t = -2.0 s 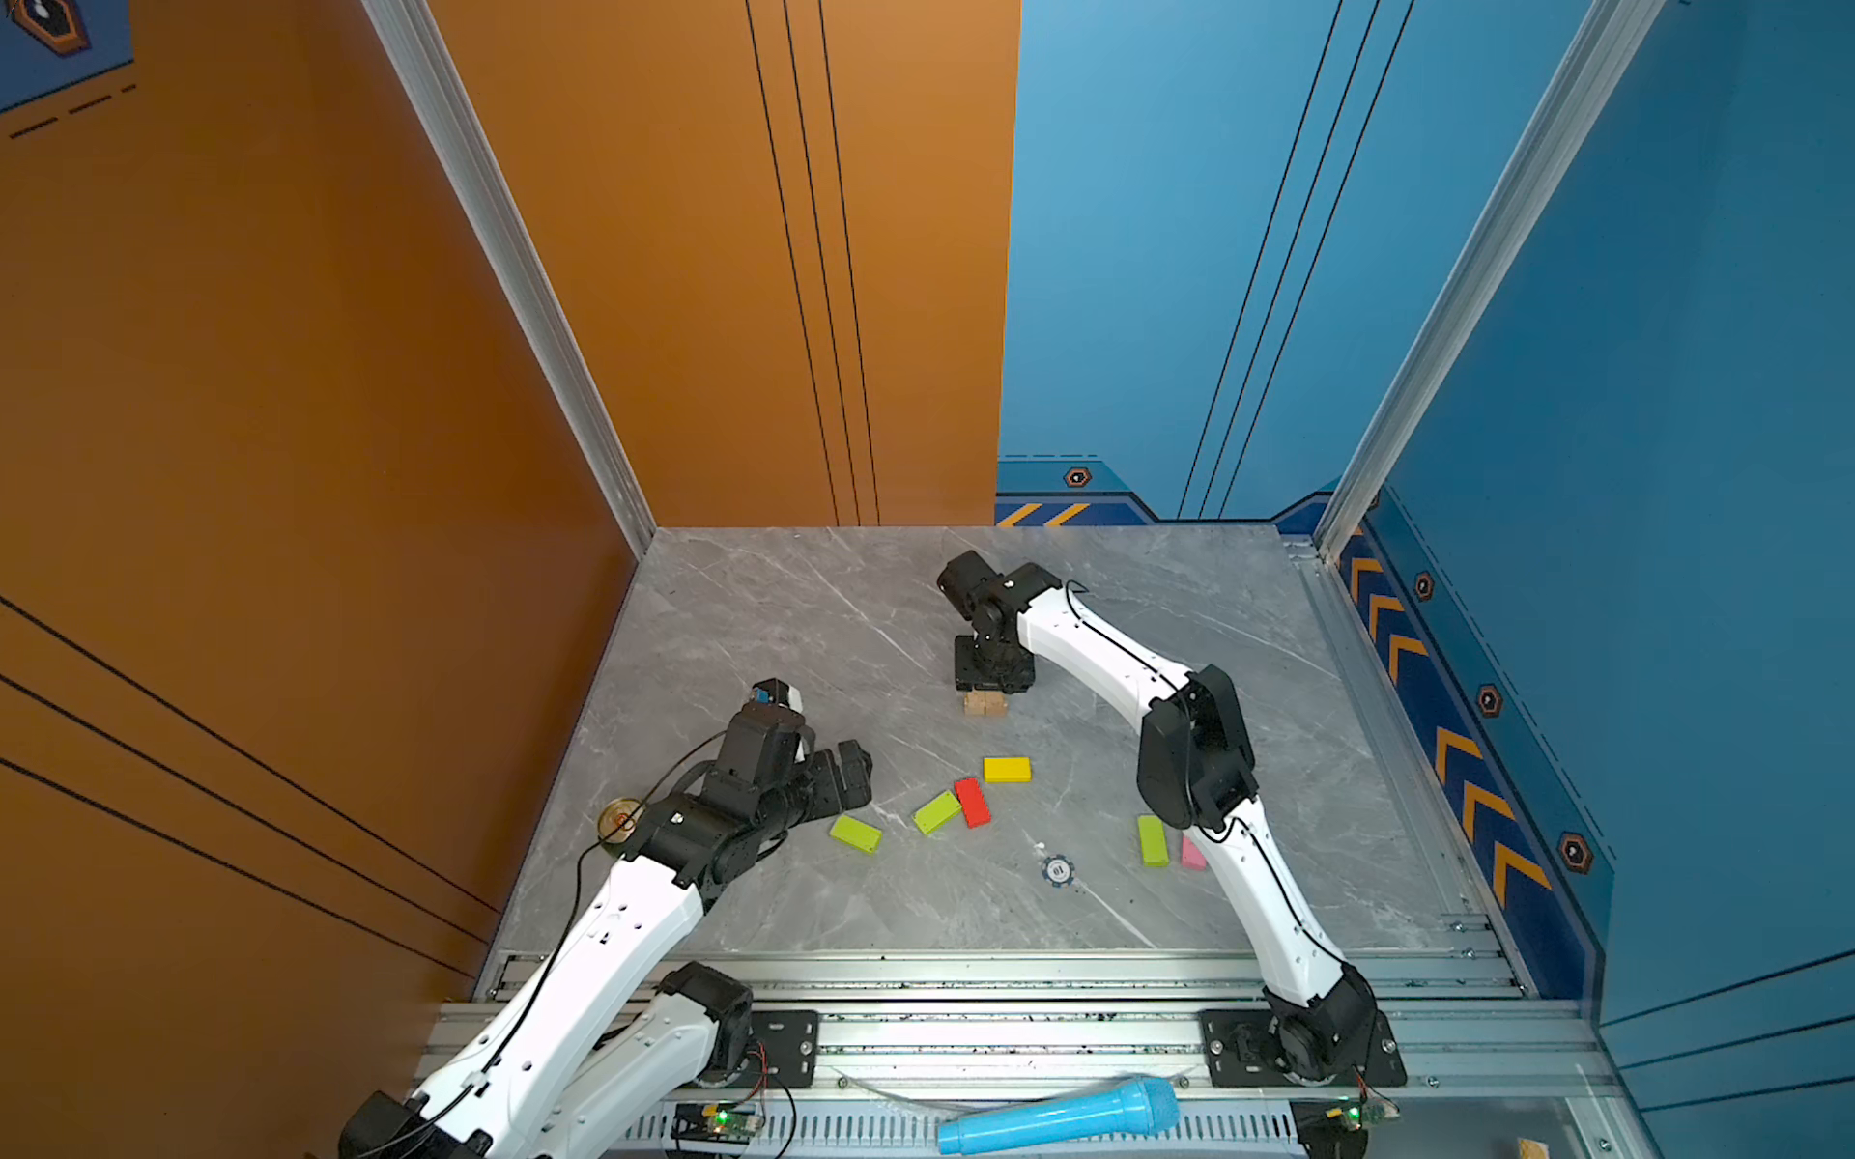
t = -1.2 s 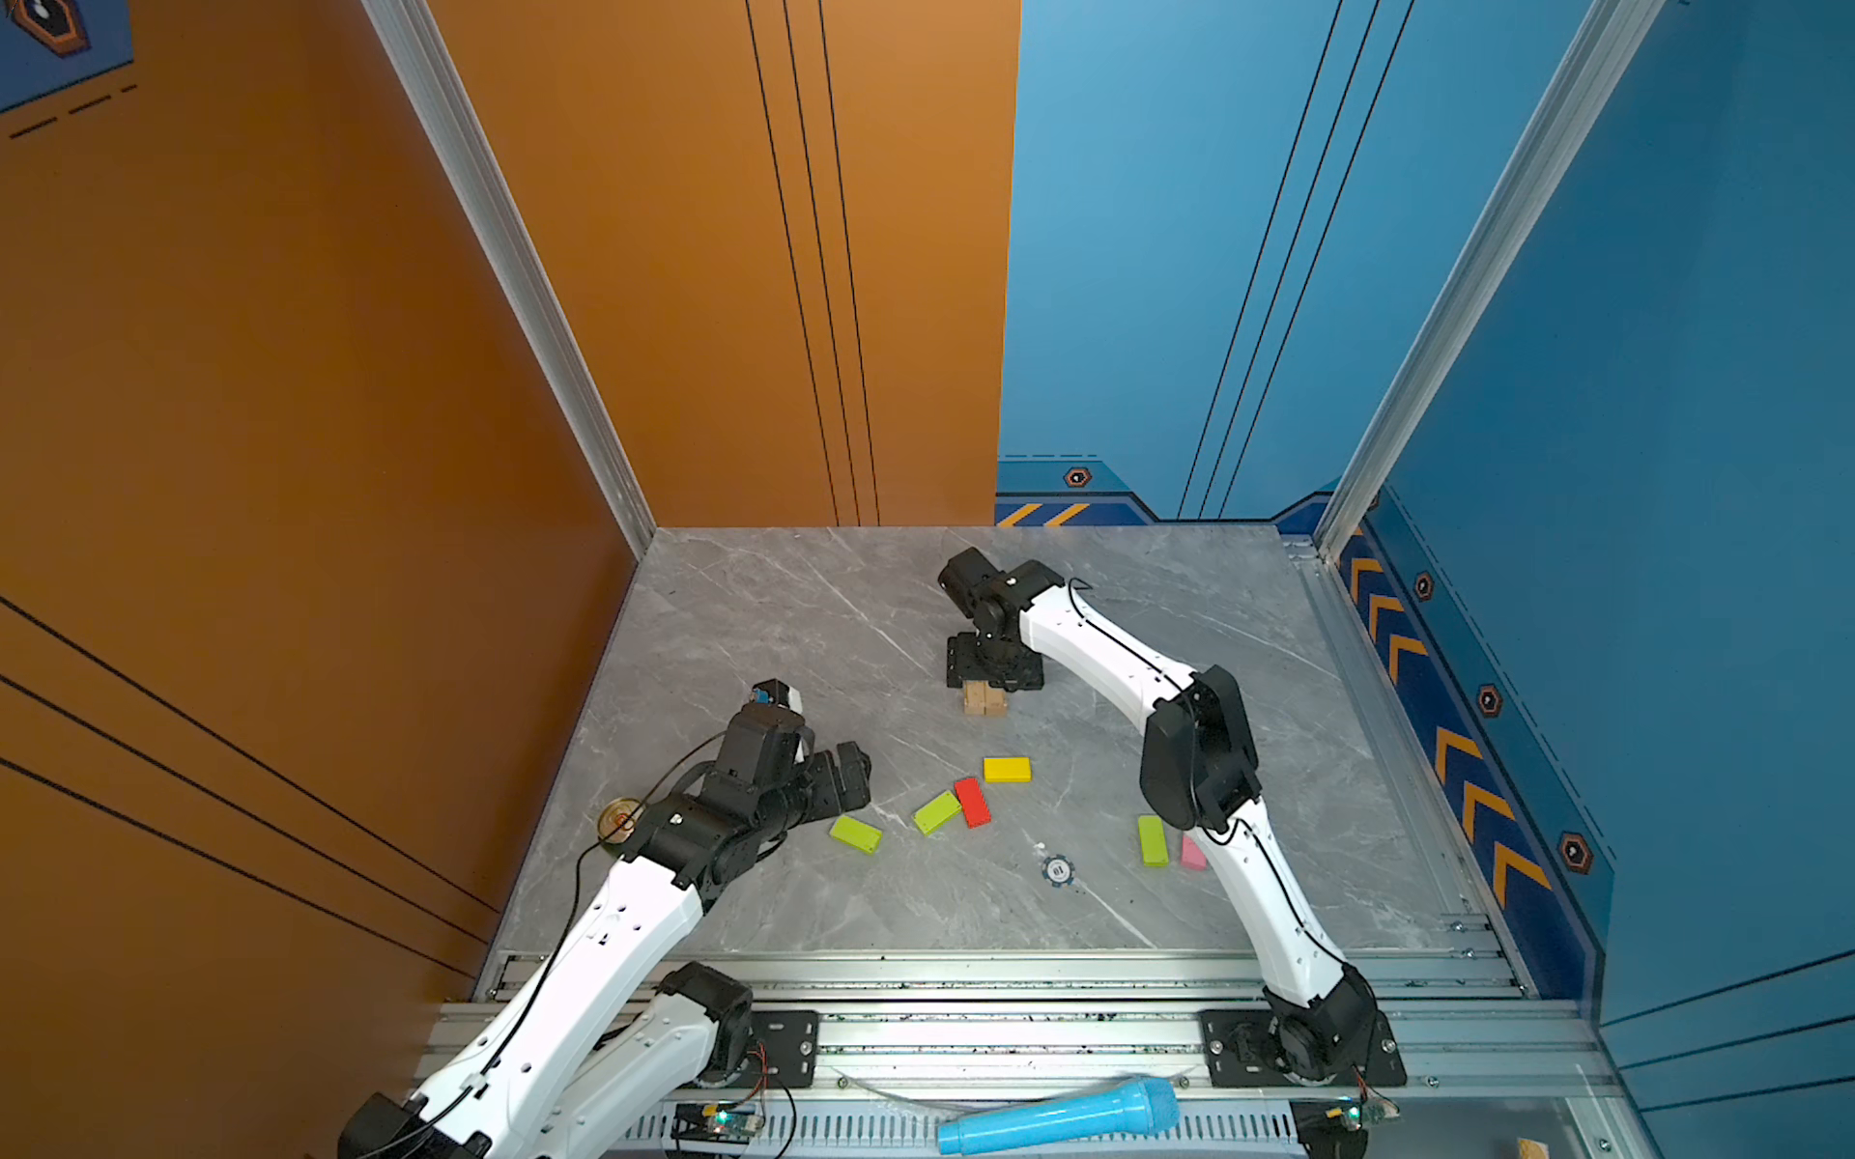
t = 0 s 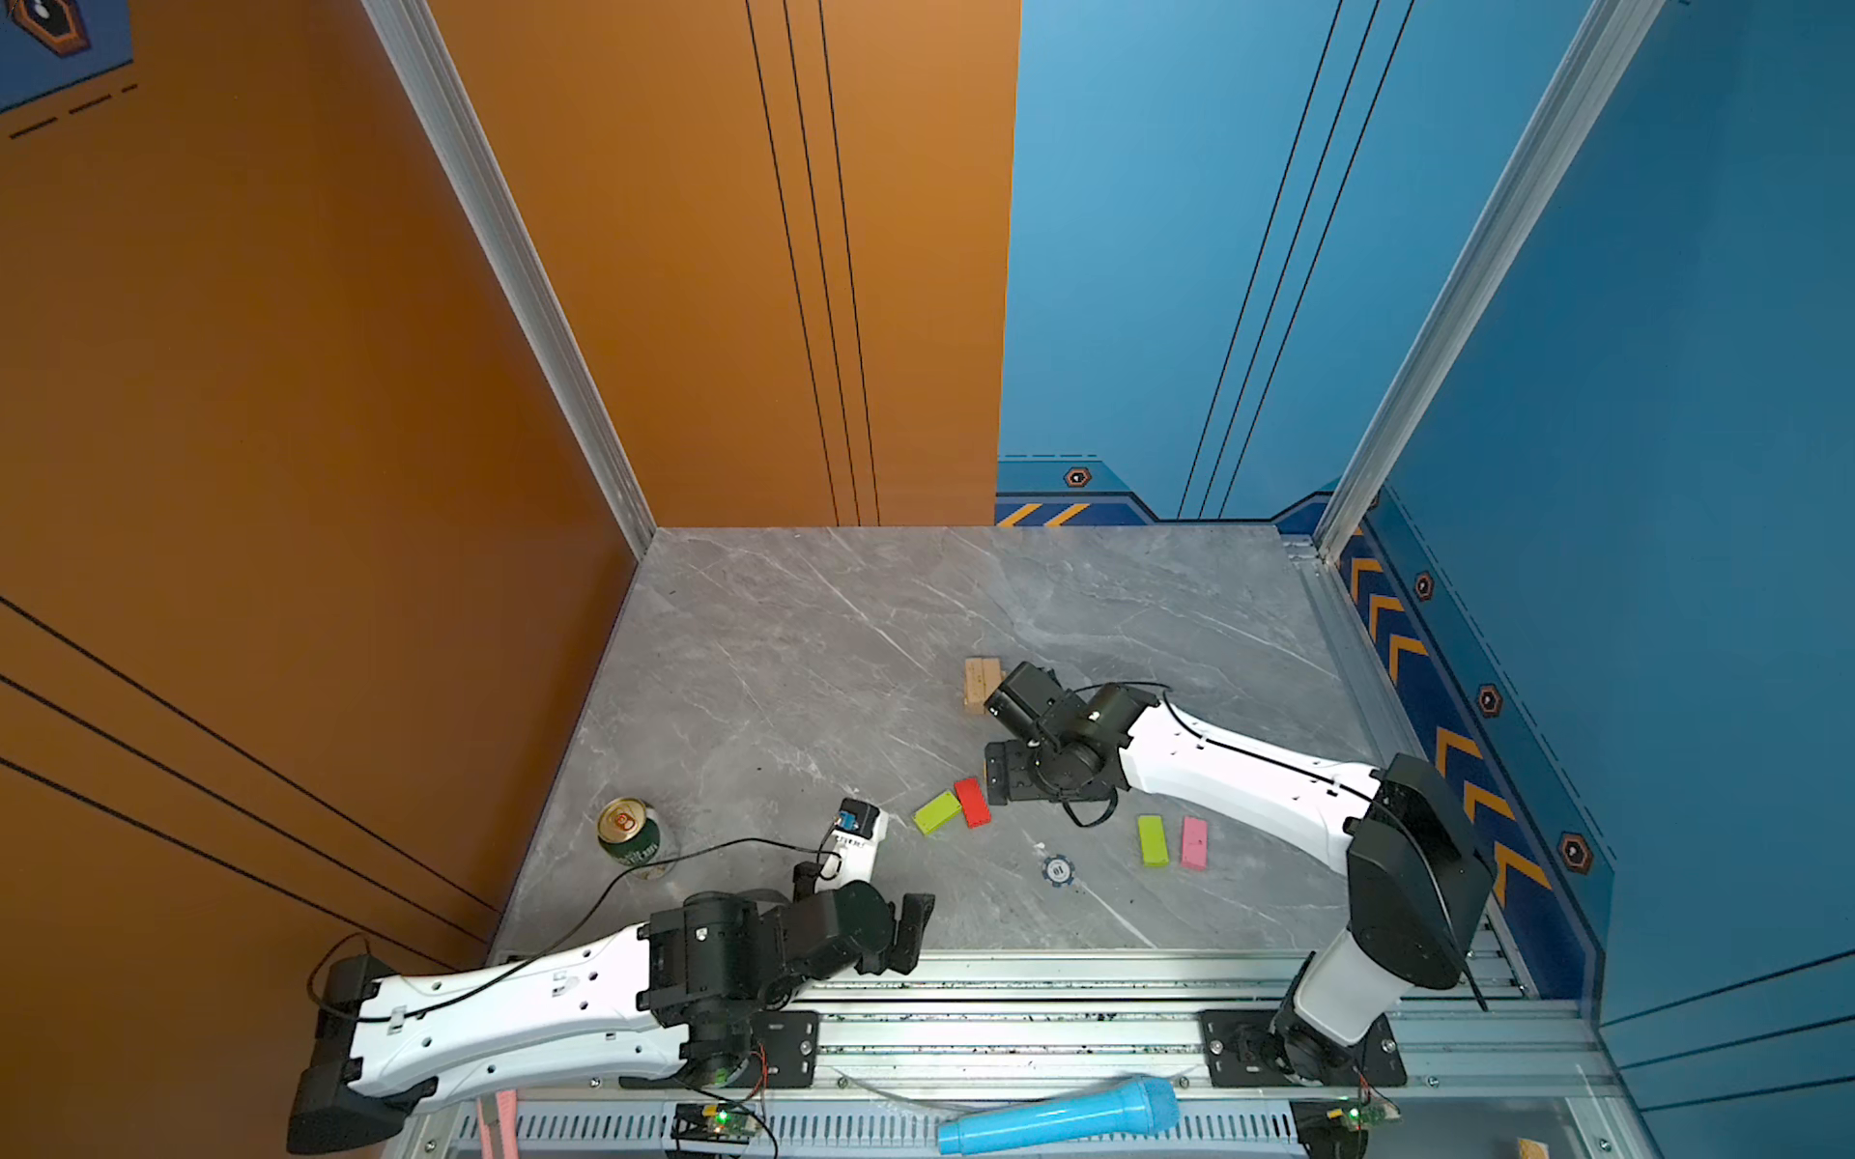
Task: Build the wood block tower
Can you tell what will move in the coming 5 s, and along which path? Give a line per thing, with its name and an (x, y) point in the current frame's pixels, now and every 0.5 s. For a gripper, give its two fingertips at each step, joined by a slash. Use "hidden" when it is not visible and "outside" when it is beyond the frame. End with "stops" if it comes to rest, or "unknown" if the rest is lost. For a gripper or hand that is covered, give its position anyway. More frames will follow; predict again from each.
yellow block: hidden hidden hidden hidden hidden (1006, 768) (1006, 768) hidden hidden (985, 655) (985, 662)
robot's left gripper: (858, 879)/(932, 904) (853, 872)/(929, 898) (846, 861)/(921, 887) (847, 853)/(922, 875) (844, 849)/(919, 868) (843, 849)/(916, 866) (843, 850)/(916, 866) (841, 849)/(914, 864) (836, 835)/(910, 848) (835, 819)/(909, 826) (839, 814)/(912, 818)
robot's right gripper: (996, 784)/(1067, 782) (991, 797)/(1060, 794) (985, 789)/(1051, 787) (983, 776)/(1044, 775) (982, 772)/(1037, 771) (988, 770)/(1035, 771) (986, 770)/(1033, 771) (991, 771)/(1033, 771) (980, 683)/(1023, 684) (977, 654)/(1016, 656) (971, 662)/(1011, 663)

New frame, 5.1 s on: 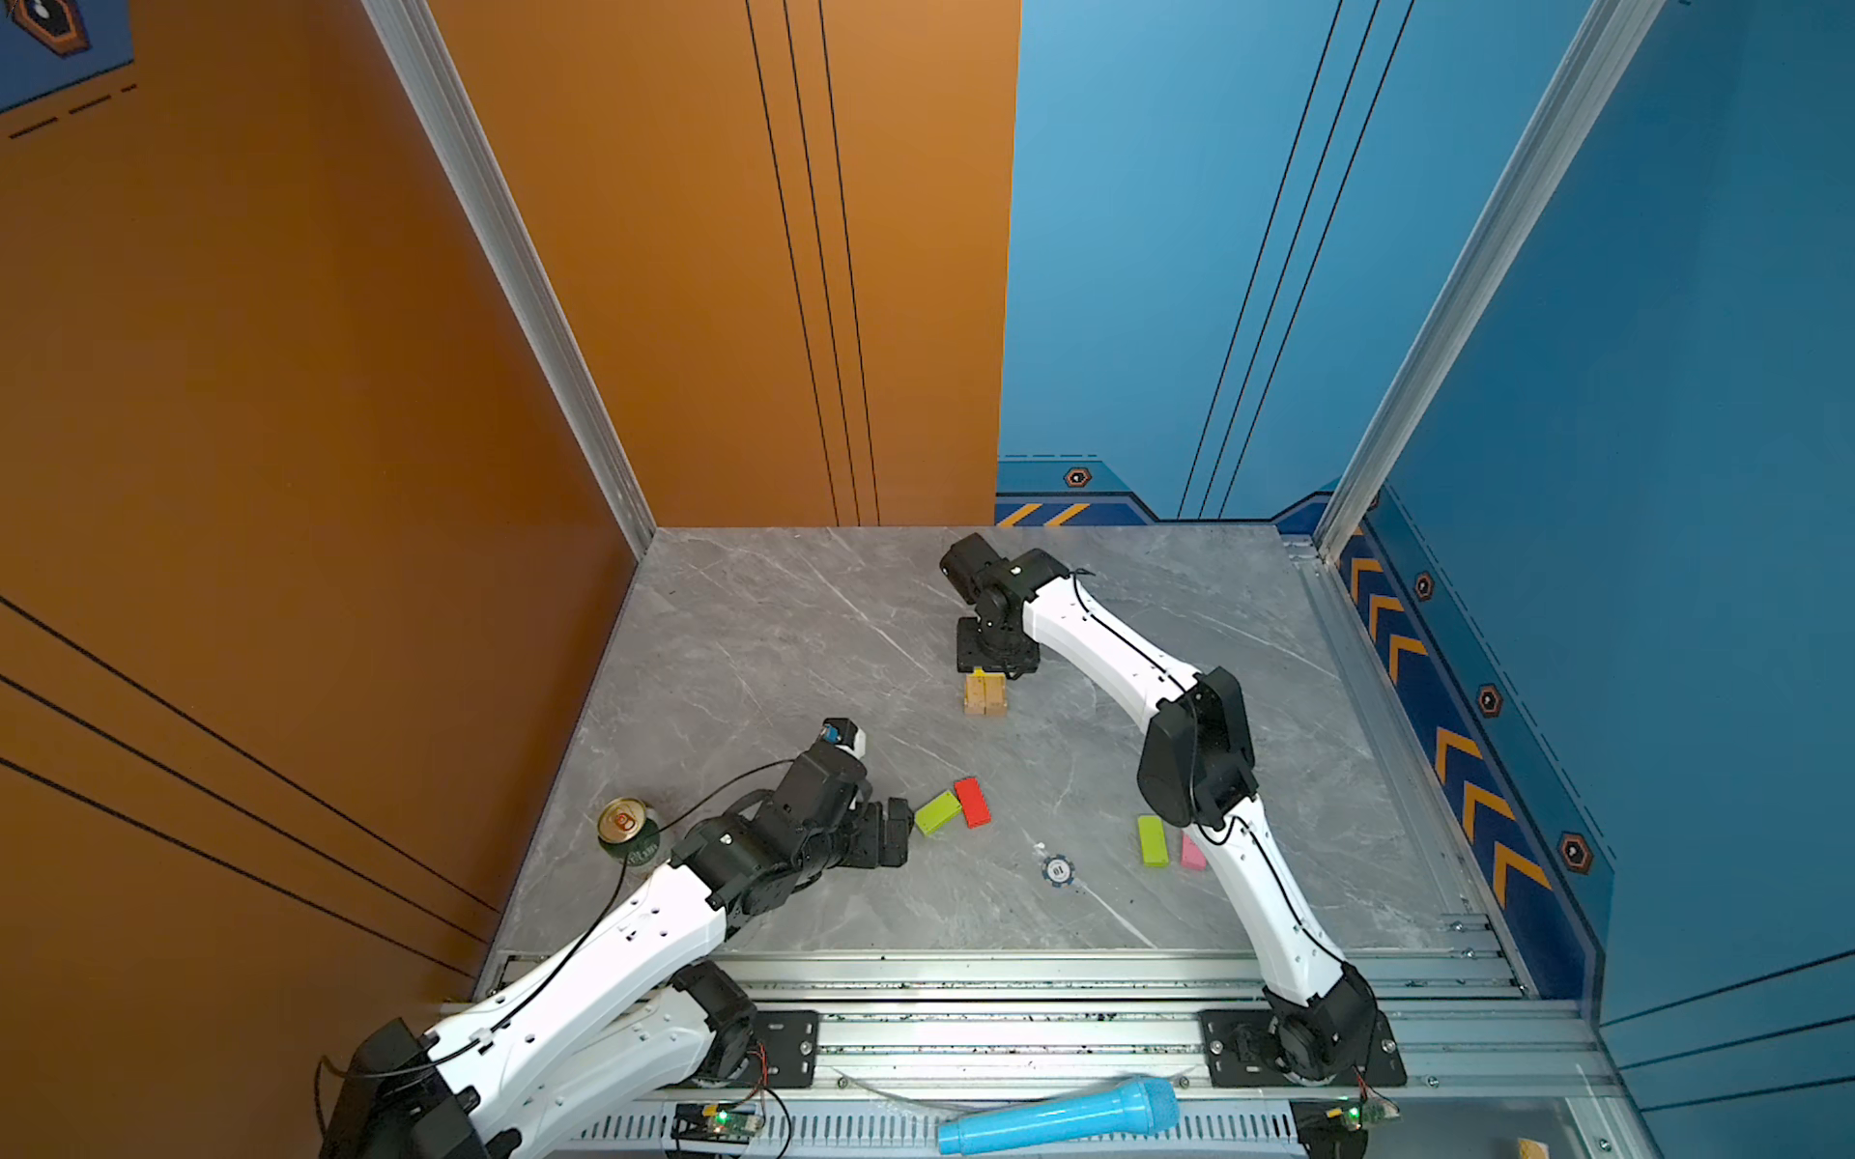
robot's left gripper: (840, 814)/(912, 818) (842, 812)/(913, 815) (843, 810)/(915, 814) (842, 809)/(913, 812) (843, 806)/(914, 809) (844, 802)/(915, 805) (858, 848)/(929, 860) (867, 888)/(941, 911) (857, 884)/(932, 904) stops
robot's right gripper: (971, 665)/(1011, 665) (968, 661)/(1007, 661) (966, 663)/(1004, 664) (966, 662)/(1004, 662) (957, 662)/(1009, 663) (962, 655)/(1017, 654) (986, 751)/(1045, 741) (970, 806)/(1028, 792) (959, 803)/(1008, 791) (974, 788)/(1020, 780) (997, 801)/(1046, 794)

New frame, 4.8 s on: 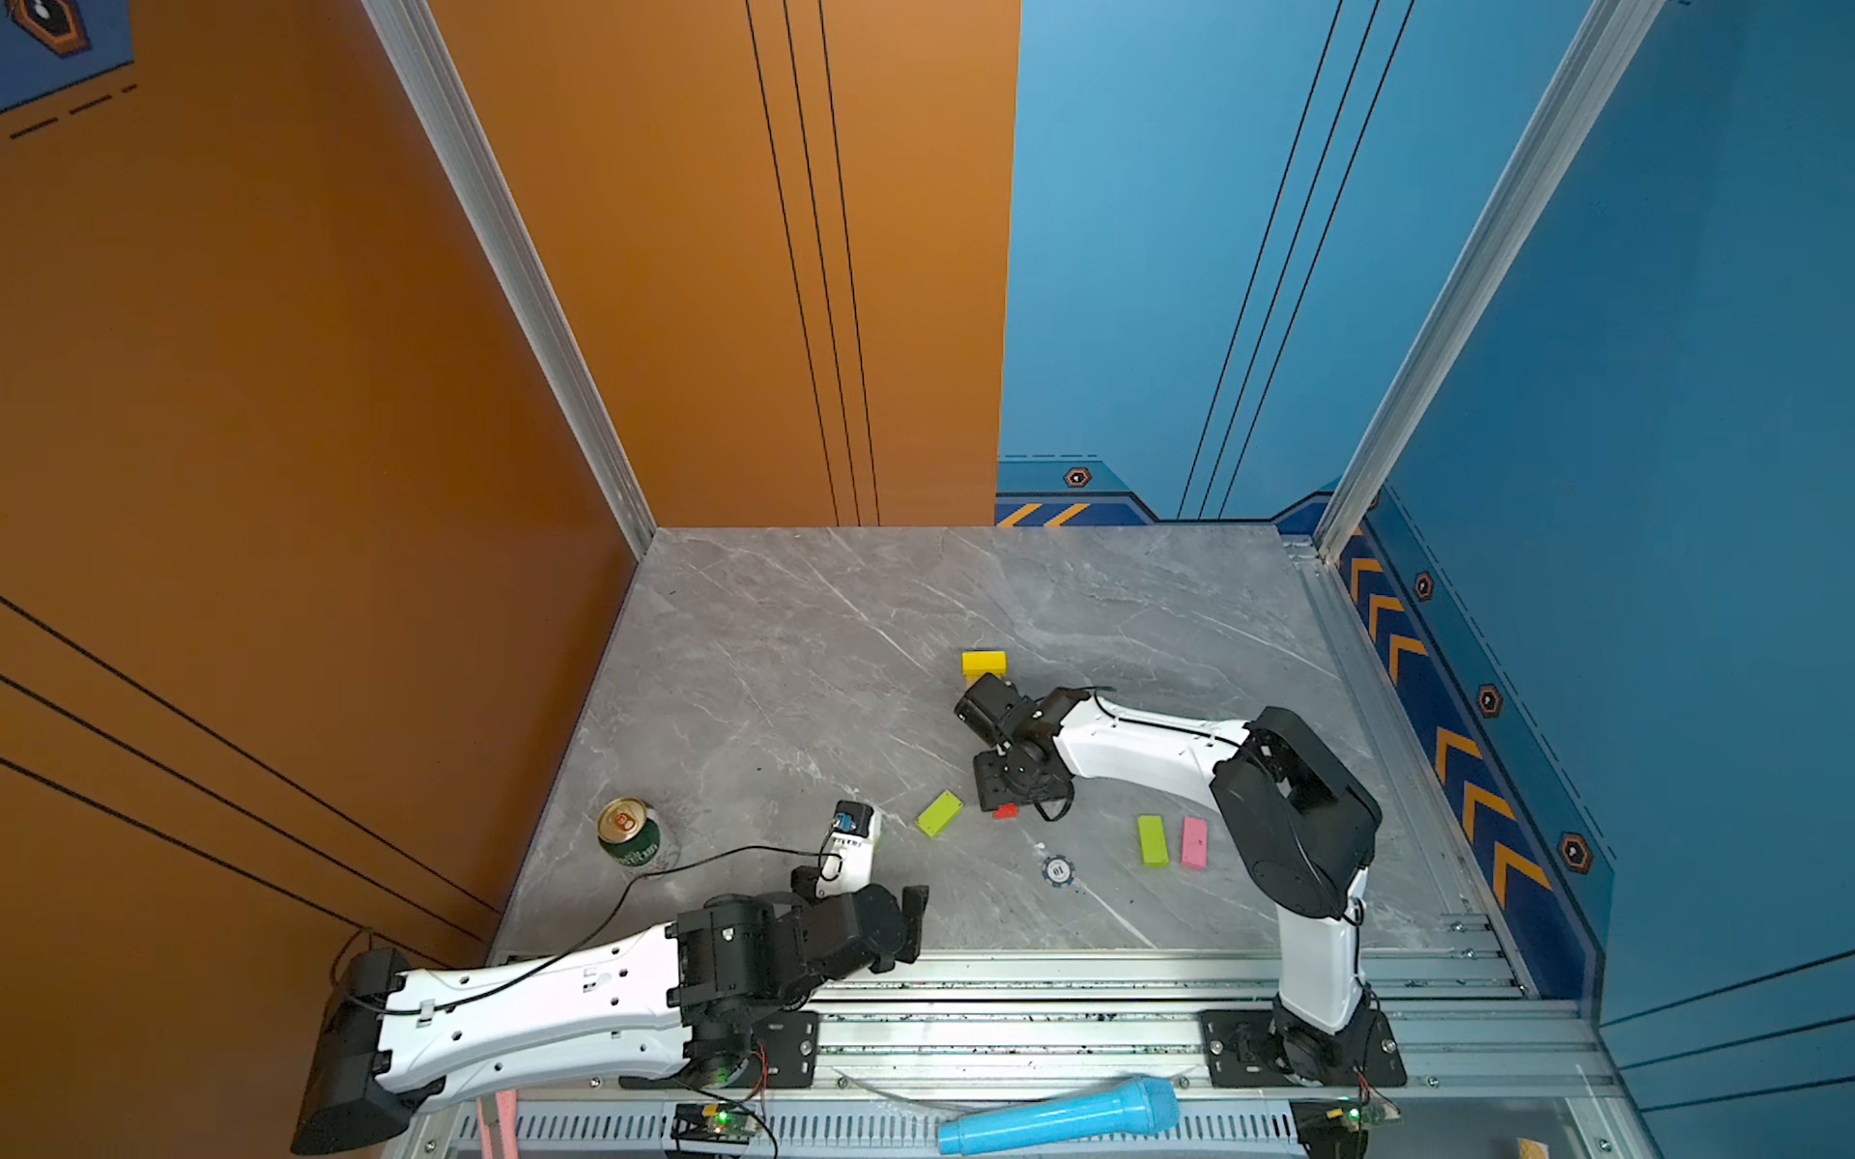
robot's left gripper: (849, 877)/(925, 893) (849, 877)/(925, 894) (849, 876)/(925, 892) (849, 876)/(925, 892) (849, 877)/(925, 893) (847, 877)/(923, 893) (846, 877)/(922, 893) (850, 874)/(926, 889) (849, 870)/(926, 884) (836, 853)/(912, 861) (830, 823)/(907, 832)
robot's right gripper: (989, 795)/(1035, 787) (989, 808)/(1037, 803) (951, 824)/(1000, 817) (983, 796)/(1042, 782) (979, 806)/(1038, 787) (983, 813)/(1034, 794) (987, 807)/(1029, 791) (987, 808)/(1030, 792) (992, 803)/(1030, 789) (974, 723)/(1016, 714) (960, 704)/(1001, 700)

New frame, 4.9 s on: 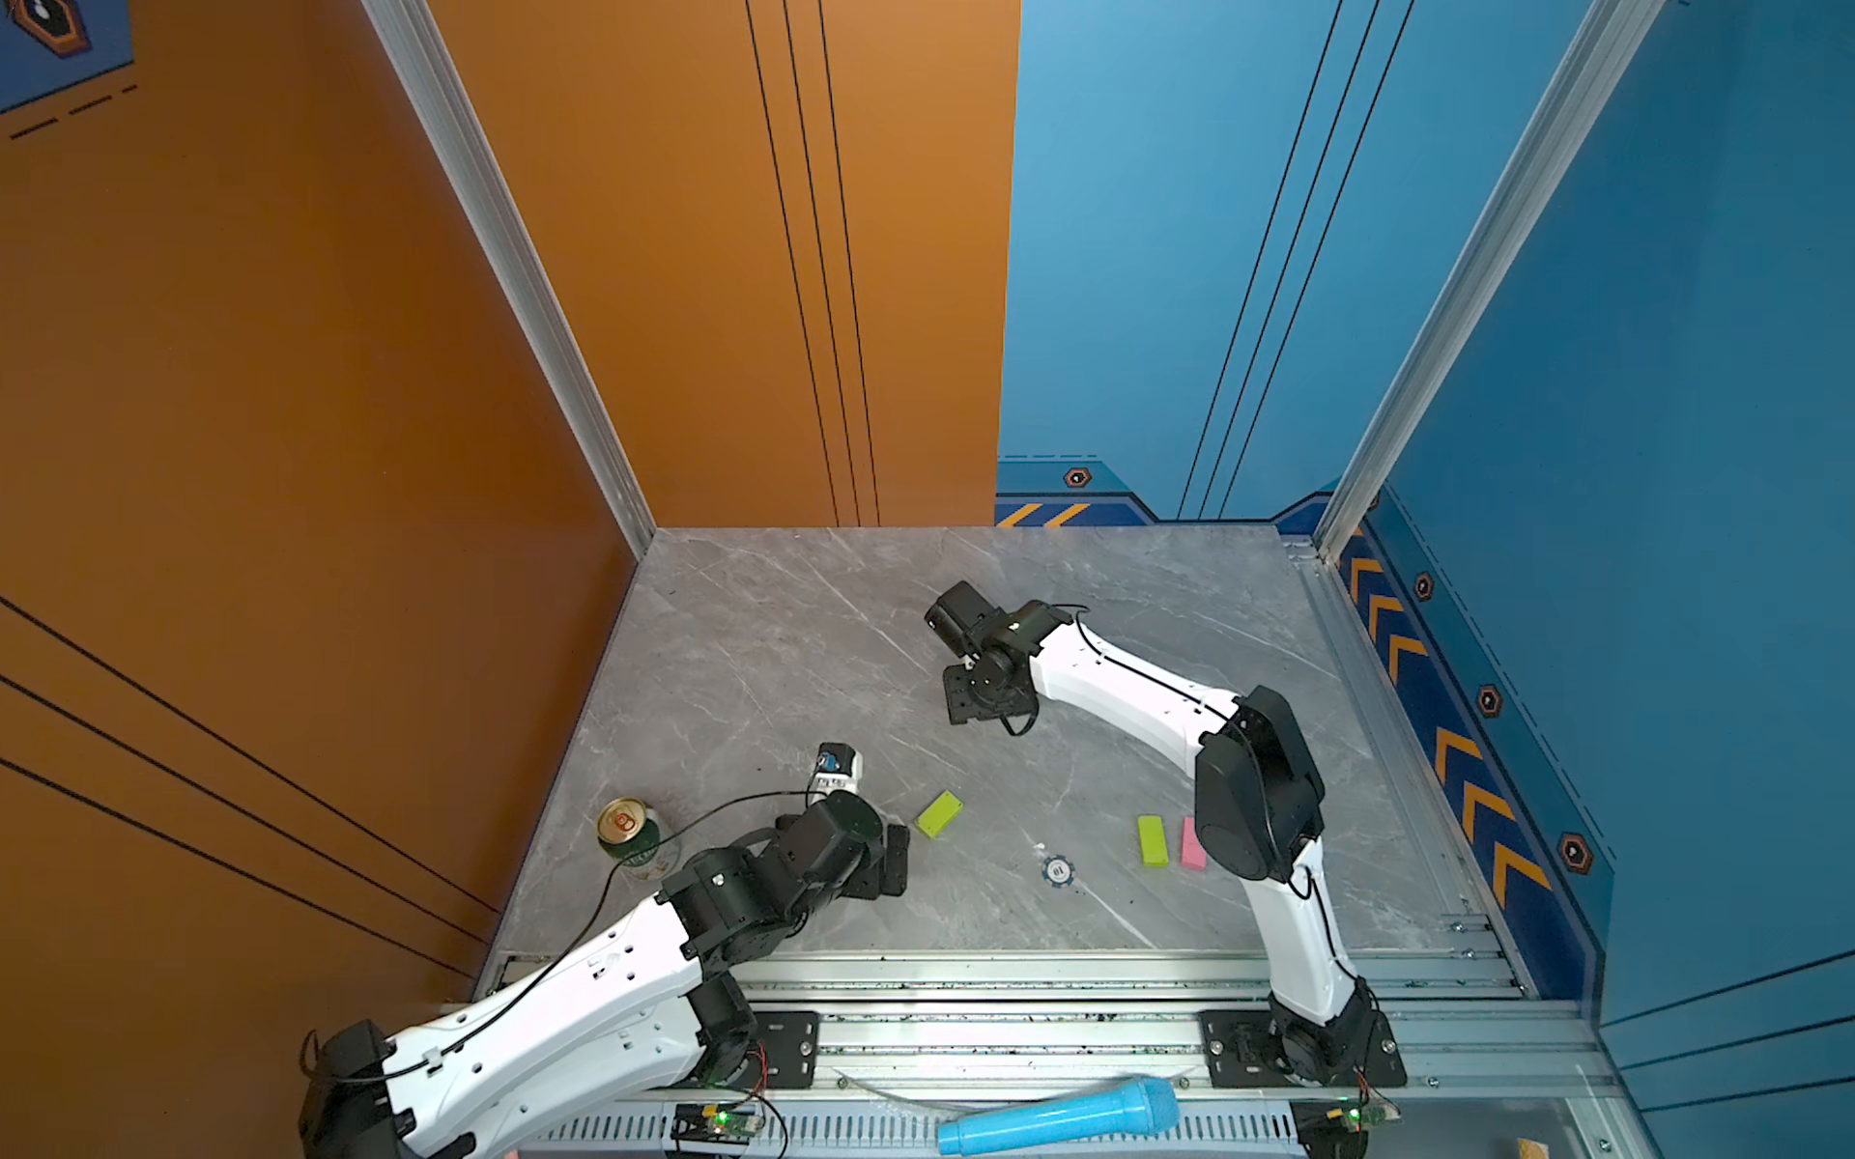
robot's right gripper: (959, 707)/(1000, 701) (958, 692)/(998, 690) (965, 687)/(1005, 686) (963, 690)/(1003, 689) (963, 689)/(1003, 688) (965, 693)/(1005, 692) (962, 694)/(1008, 692) (958, 694)/(1013, 692) (973, 655)/(1031, 658) (958, 654)/(1015, 657) (956, 655)/(1012, 658)

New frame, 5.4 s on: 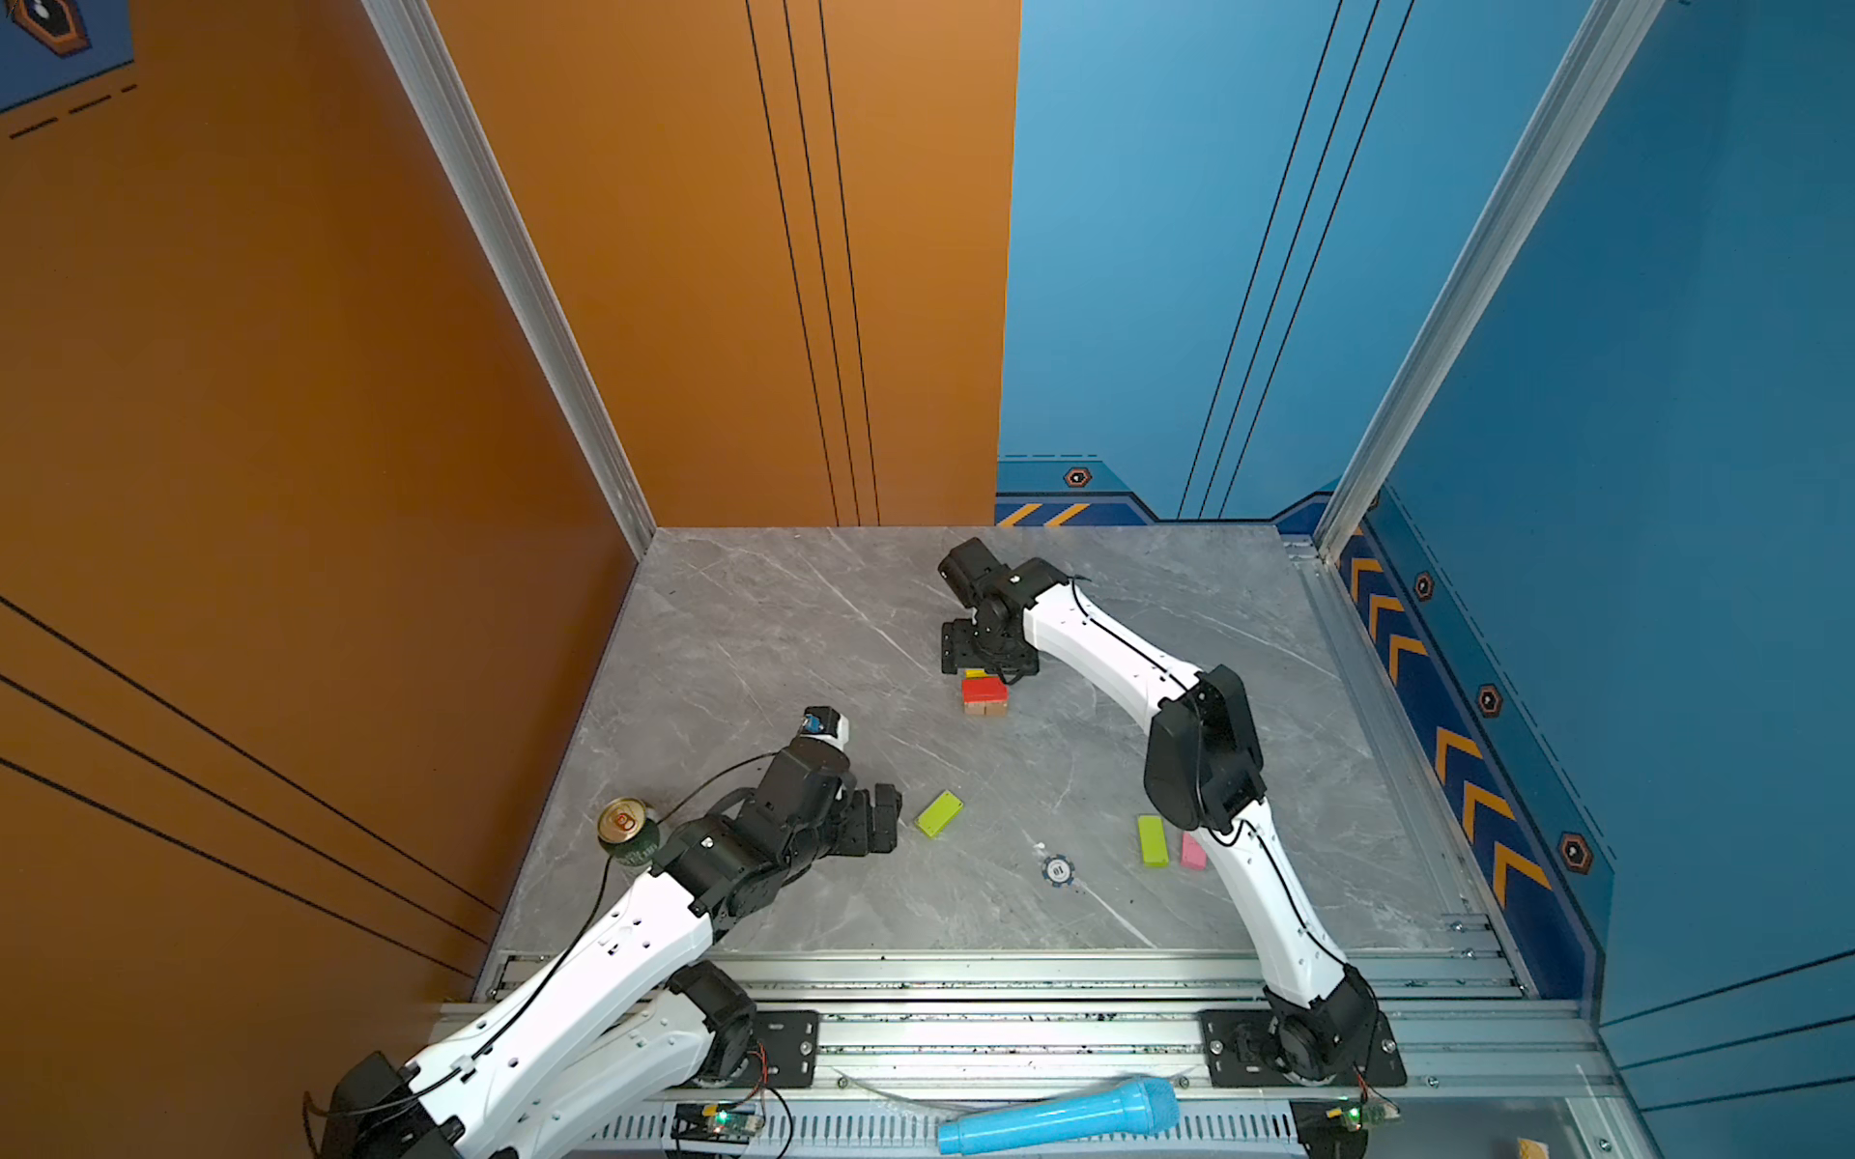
robot's left gripper: (826, 798)/(899, 800) (826, 798)/(899, 800) (826, 798)/(899, 800) (826, 798)/(899, 800) (826, 799)/(899, 800) (826, 798)/(899, 800) (826, 798)/(899, 800) (831, 799)/(904, 801) (863, 830)/(937, 852) (875, 834)/(946, 865) (894, 805)/(961, 839)
robot's right gripper: (953, 664)/(1009, 665) (953, 662)/(1007, 664) (953, 662)/(1006, 664) (956, 663)/(1006, 664) (961, 670)/(1007, 670) (963, 670)/(1005, 670) (953, 668)/(1013, 667) (971, 620)/(1044, 624) (1056, 739)/(1132, 738) (1103, 785)/(1177, 783) (1113, 822)/(1183, 817)

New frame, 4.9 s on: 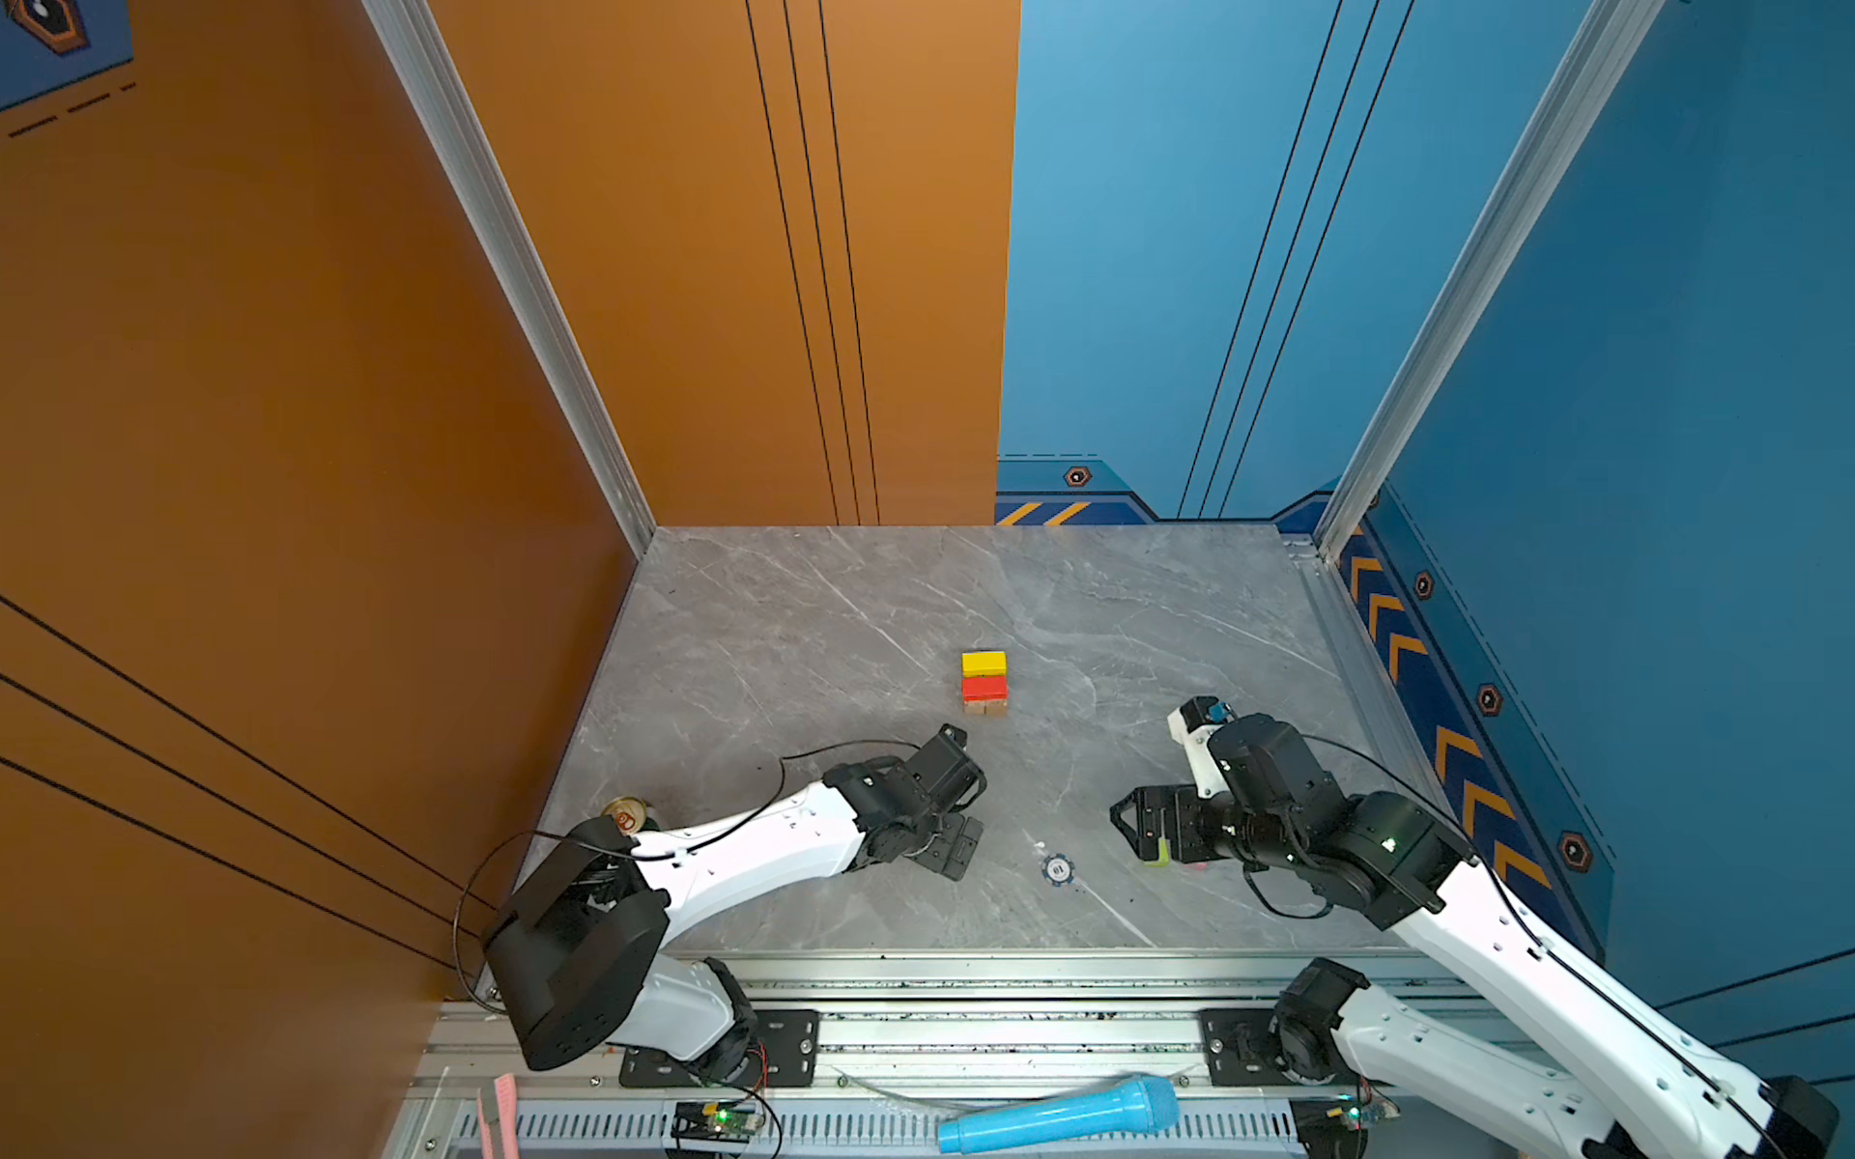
robot's left gripper: (896, 809)/(963, 843) (900, 808)/(959, 840) (921, 801)/(959, 823) (926, 807)/(951, 821) (928, 802)/(948, 810) (945, 710)/(966, 715) (965, 677)/(985, 681) (962, 663)/(983, 665) stops

